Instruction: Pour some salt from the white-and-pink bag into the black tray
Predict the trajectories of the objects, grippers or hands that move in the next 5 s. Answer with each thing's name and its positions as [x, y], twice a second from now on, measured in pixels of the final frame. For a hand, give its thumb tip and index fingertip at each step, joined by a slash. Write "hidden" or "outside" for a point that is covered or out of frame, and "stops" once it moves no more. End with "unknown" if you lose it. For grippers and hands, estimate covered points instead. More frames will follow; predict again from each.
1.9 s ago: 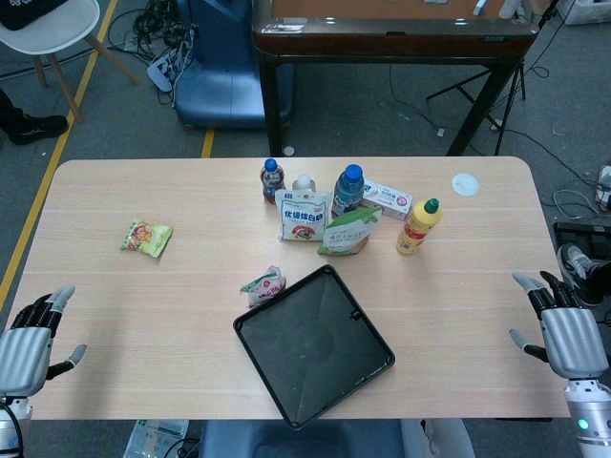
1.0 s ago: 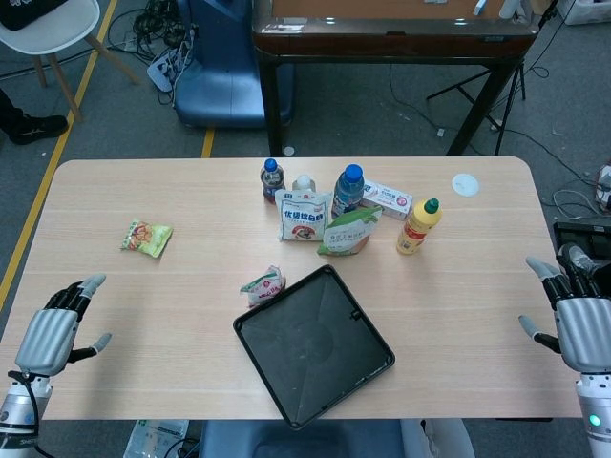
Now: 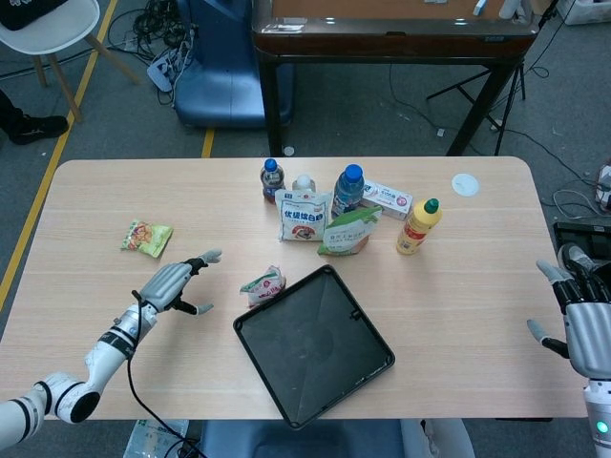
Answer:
white-and-pink salt bag: [264, 287] [264, 287] [264, 287] [265, 286] [265, 285] [259, 281] [248, 282] [257, 303] [259, 308] [254, 306] [250, 302]
left robot hand: [212, 305]/[221, 252] [241, 304]/[249, 253] [262, 302]/[271, 255] [269, 302]/[278, 258] [269, 296]/[279, 262] [261, 290]/[272, 262] [245, 289]/[263, 266] [255, 299]/[274, 279] [261, 304]/[283, 291] [260, 303]/[283, 297] [258, 302]/[281, 299]
right robot hand: [529, 321]/[537, 261] [532, 324]/[543, 264] [539, 326]/[551, 267] [544, 328]/[557, 269] [546, 329]/[560, 269] [543, 327]/[557, 268] [533, 324]/[544, 266] [532, 327]/[541, 268] [532, 328]/[542, 269] stops

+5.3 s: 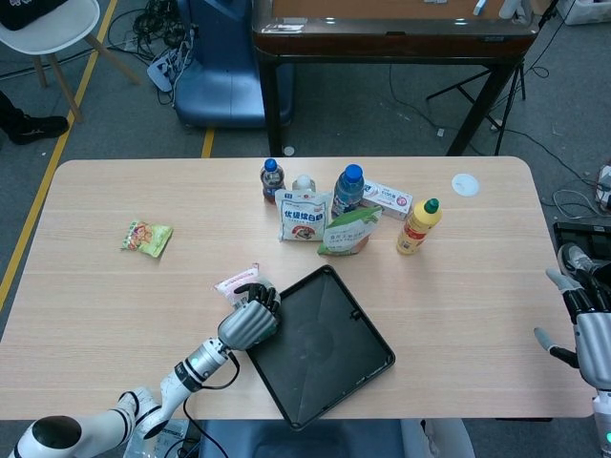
left robot hand: [256, 302]/[280, 299] [251, 302]/[275, 299] [246, 303]/[271, 298] [245, 305]/[270, 294] [248, 304]/[268, 283] [248, 306]/[264, 275] [249, 307]/[264, 269] [254, 305]/[269, 264] [257, 306]/[273, 257] stops

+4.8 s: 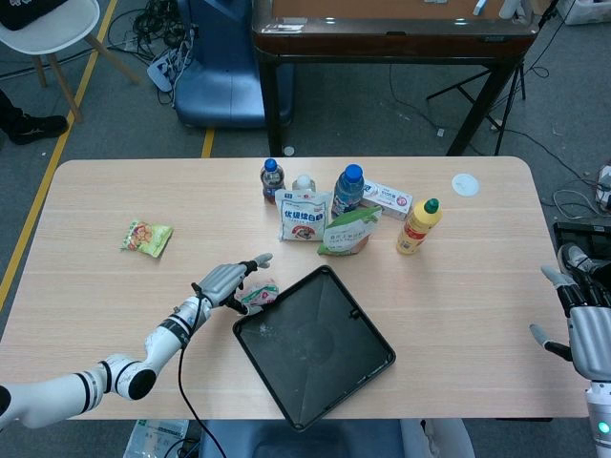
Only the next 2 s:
left robot hand: [262, 309]/[271, 256] [256, 302]/[263, 246] [230, 282]/[230, 223] [156, 272]/[137, 212] [95, 308]/[65, 250]
right robot hand: [531, 325]/[542, 267] [529, 324]/[539, 266] [525, 323]/[535, 264] [520, 322]/[527, 263] [512, 325]/[511, 270]

